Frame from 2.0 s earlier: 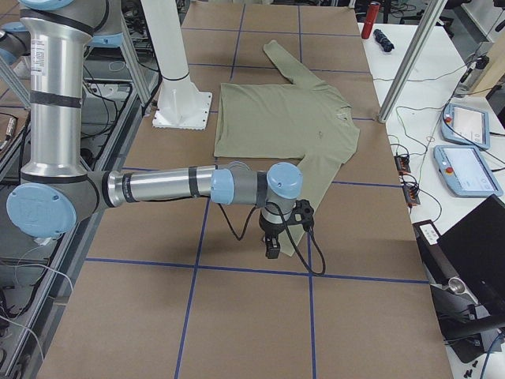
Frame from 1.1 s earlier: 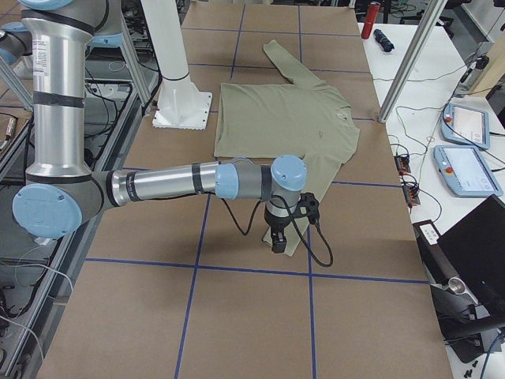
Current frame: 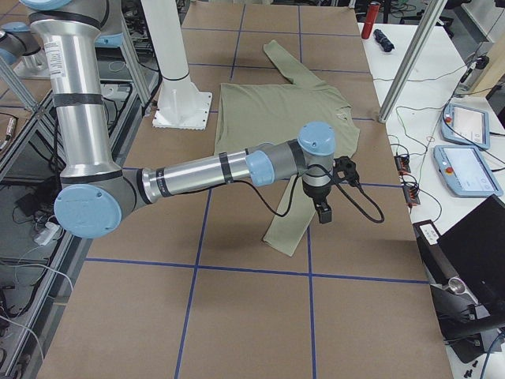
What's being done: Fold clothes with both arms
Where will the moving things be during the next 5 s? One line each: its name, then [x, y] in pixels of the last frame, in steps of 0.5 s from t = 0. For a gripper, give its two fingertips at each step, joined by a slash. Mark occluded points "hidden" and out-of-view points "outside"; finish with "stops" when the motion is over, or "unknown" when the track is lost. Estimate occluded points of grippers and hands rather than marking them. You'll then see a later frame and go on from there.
robot's right gripper: [312, 200]/[321, 224] [307, 218]/[310, 242] [300, 232]/[301, 250] [294, 240]/[295, 254] [292, 242]/[293, 255] [293, 246]/[294, 254] [292, 247]/[293, 258] [293, 246]/[294, 261] [292, 247]/[293, 260] [293, 250]/[293, 255] [297, 241]/[297, 242]

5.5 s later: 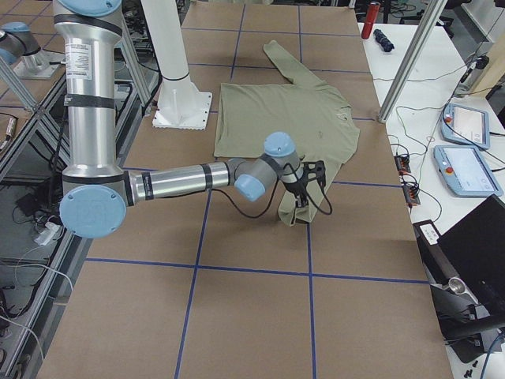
olive green long-sleeved shirt: [291, 130] [290, 125] [288, 121] [287, 119] stops
robot's left gripper: outside outside outside outside outside outside outside outside outside outside/[288, 1] [285, 11]/[277, 17]
robot's right gripper: [307, 200]/[307, 201] [323, 150]/[323, 150] [325, 105]/[325, 105] [324, 83]/[323, 83] [322, 70]/[321, 70] [313, 66]/[313, 66] [307, 64]/[307, 65] [309, 60]/[308, 63] [319, 52]/[314, 63] [335, 77]/[334, 90] [337, 115]/[342, 131]

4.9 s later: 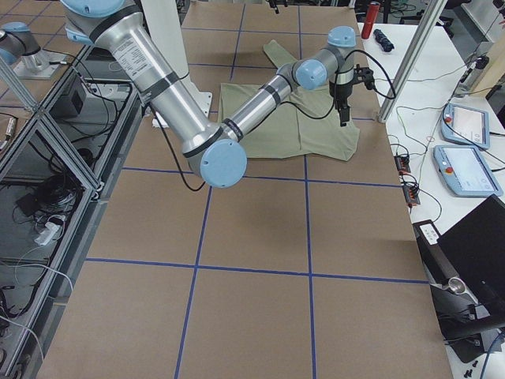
robot's left gripper: [286, 8]/[278, 14] [280, 22]/[271, 28] [278, 32]/[270, 38] [281, 37]/[275, 42] [280, 39]/[273, 44] [278, 41]/[271, 45] [277, 42]/[271, 46] [276, 44]/[271, 47] [275, 46]/[271, 48] [272, 46]/[272, 46] [269, 45]/[269, 46]
robot's right gripper: [338, 107]/[343, 123] [325, 140]/[332, 160] [317, 146]/[324, 166] [316, 147]/[323, 168] [315, 150]/[322, 170] stops

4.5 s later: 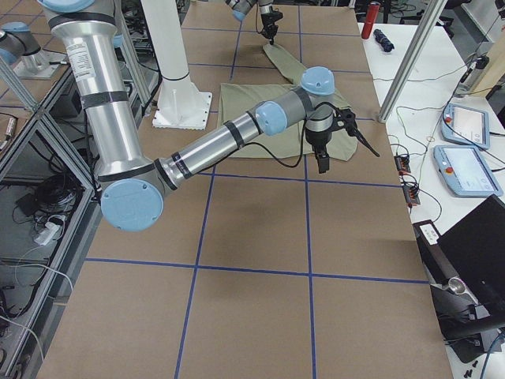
robot's left gripper: [272, 46]/[272, 47] [269, 45]/[269, 46] [277, 42]/[277, 42] [301, 35]/[300, 35] [316, 38]/[316, 38] [319, 73]/[319, 73] [310, 107]/[310, 107] [300, 122]/[300, 123] [295, 127]/[295, 130] [301, 116]/[300, 127] [298, 93]/[294, 102]
robot's right gripper: [315, 152]/[322, 172] [315, 152]/[322, 172] [315, 155]/[321, 176] [311, 169]/[319, 190] [306, 189]/[314, 212] [304, 195]/[312, 219] [303, 197]/[311, 221] [302, 199]/[309, 223] [302, 199]/[309, 223] [304, 194]/[310, 218] [301, 167]/[304, 190]

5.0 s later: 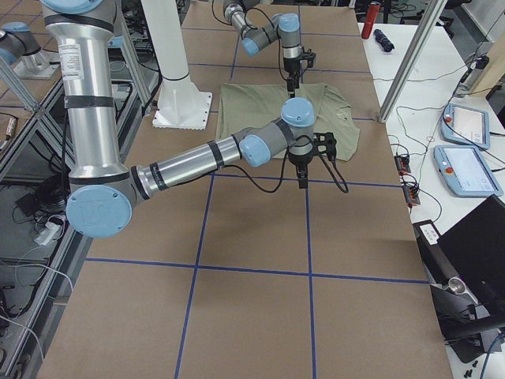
robot's left gripper: [297, 90]/[292, 99] [278, 62]/[273, 69] [255, 65]/[252, 70] [233, 76]/[232, 80] [226, 80]/[225, 85] [225, 82]/[224, 87] [225, 84]/[224, 88] [223, 86]/[223, 87] [224, 83]/[224, 83] [225, 79]/[225, 80] [225, 78]/[225, 78]
robot's right gripper: [300, 164]/[303, 186] [275, 140]/[272, 159] [247, 140]/[242, 158] [238, 139]/[233, 157] [238, 139]/[233, 157] [238, 138]/[233, 157] [238, 138]/[233, 157] [237, 139]/[233, 157] [235, 139]/[229, 156] [230, 141]/[224, 156] [224, 141]/[218, 156]

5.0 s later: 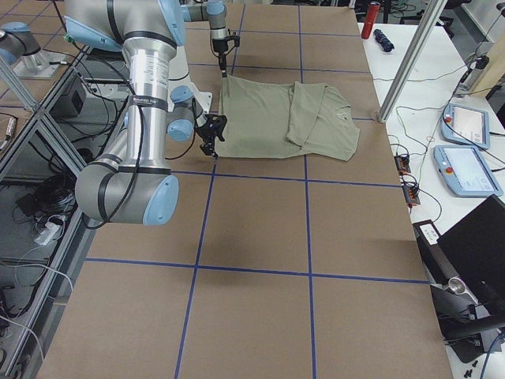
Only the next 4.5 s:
robot's left gripper: [225, 78]/[225, 78] [225, 76]/[224, 76] [225, 76]/[224, 76] [224, 75]/[224, 76] [224, 75]/[224, 76] [224, 75]/[224, 75] [224, 74]/[224, 74] [215, 51]/[215, 52] [219, 34]/[219, 34] [259, 40]/[259, 41]
robot's right gripper: [224, 141]/[217, 156] [223, 145]/[217, 157] [223, 147]/[217, 158] [221, 148]/[217, 157] [220, 151]/[217, 157] [219, 154]/[217, 158] [218, 150]/[218, 151] [210, 125]/[210, 126] [216, 104]/[216, 104] [254, 102]/[253, 102]

